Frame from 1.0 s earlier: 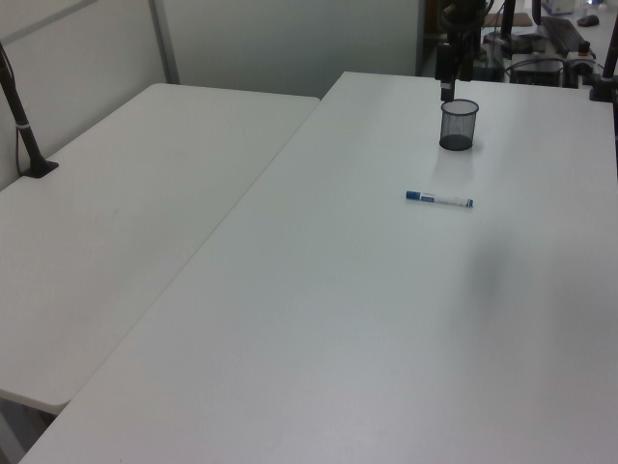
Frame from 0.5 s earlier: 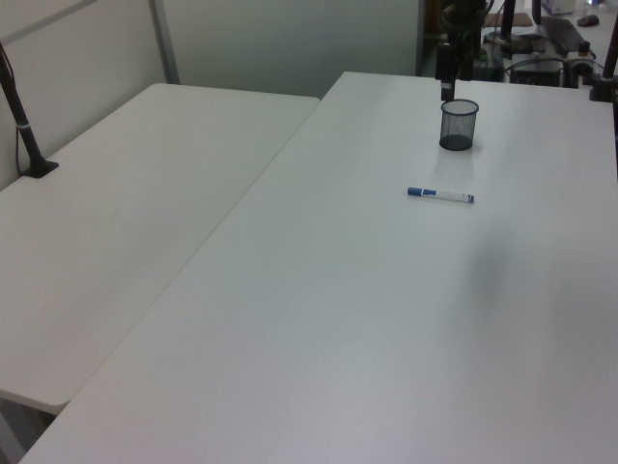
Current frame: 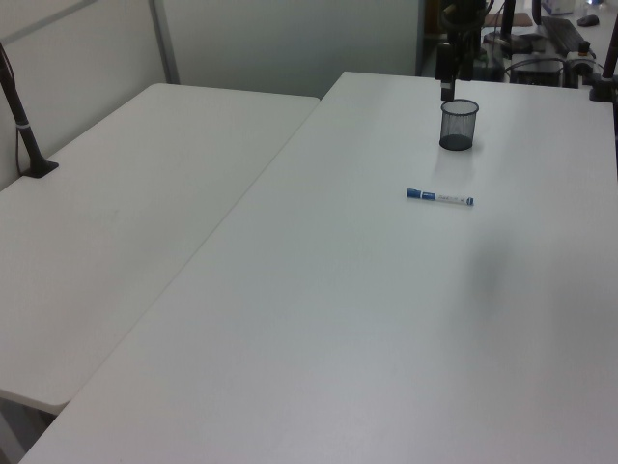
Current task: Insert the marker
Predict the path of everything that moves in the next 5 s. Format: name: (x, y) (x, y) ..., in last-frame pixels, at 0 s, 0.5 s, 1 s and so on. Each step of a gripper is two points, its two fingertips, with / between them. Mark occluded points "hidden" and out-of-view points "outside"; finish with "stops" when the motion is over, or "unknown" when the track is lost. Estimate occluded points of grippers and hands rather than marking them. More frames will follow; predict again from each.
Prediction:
blue and white marker: (439, 197) (440, 195) (440, 195) (440, 196) (440, 196) (441, 195) (439, 188) (433, 163) (434, 112) (440, 89) (441, 91)
gripper: (465, 81)/(448, 100) (465, 79)/(448, 99) (453, 93)/(438, 114) (439, 119)/(425, 141) (424, 160)/(414, 176) (422, 176)/(414, 191) (419, 187)/(417, 192) (410, 158)/(407, 162) (412, 94)/(408, 98) (426, 61)/(422, 64) (426, 74)/(422, 76)

